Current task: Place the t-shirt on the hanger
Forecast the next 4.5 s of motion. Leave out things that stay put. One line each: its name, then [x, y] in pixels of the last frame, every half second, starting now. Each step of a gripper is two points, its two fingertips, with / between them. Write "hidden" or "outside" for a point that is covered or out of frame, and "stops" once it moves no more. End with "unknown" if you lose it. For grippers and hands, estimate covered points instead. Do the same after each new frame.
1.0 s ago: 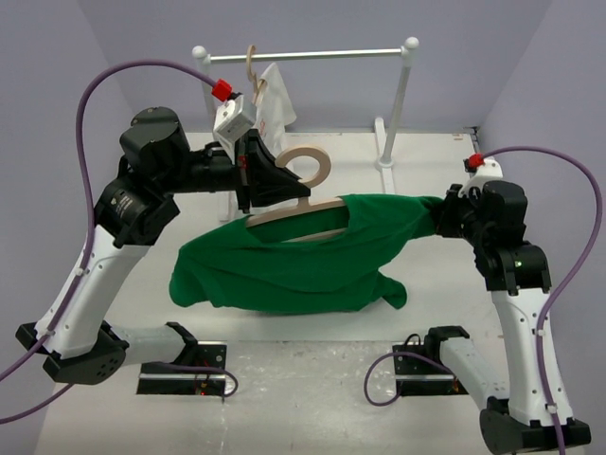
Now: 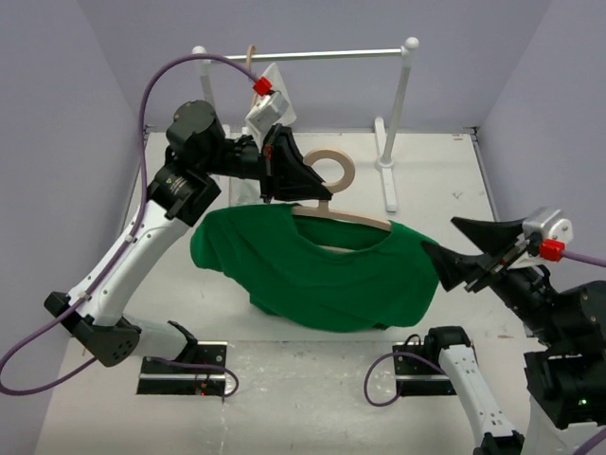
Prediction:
green t-shirt: [316, 268] [321, 272] [328, 275] [363, 252] [374, 221] [366, 189] [352, 162] [348, 166] stops
wooden hanger: [322, 218] [324, 226] [331, 228] [391, 201] [384, 144] [374, 107] [365, 83] [353, 94] stops
robot's left gripper: [331, 193]/[331, 194] [331, 210]/[330, 210] [346, 207]/[345, 209] [306, 105]/[330, 127] [218, 195]/[255, 203] [199, 228]/[235, 237] [205, 236]/[240, 244] [202, 235]/[238, 243] [161, 236]/[198, 227] [143, 240]/[180, 227]
robot's right gripper: [425, 238]/[453, 217] [405, 279]/[415, 257] [397, 266]/[398, 264] [444, 258]/[446, 257] [416, 188]/[417, 188] [379, 137]/[381, 137] [365, 124]/[367, 124] [351, 140]/[353, 141] [359, 139]/[395, 146] [430, 215]/[470, 222]

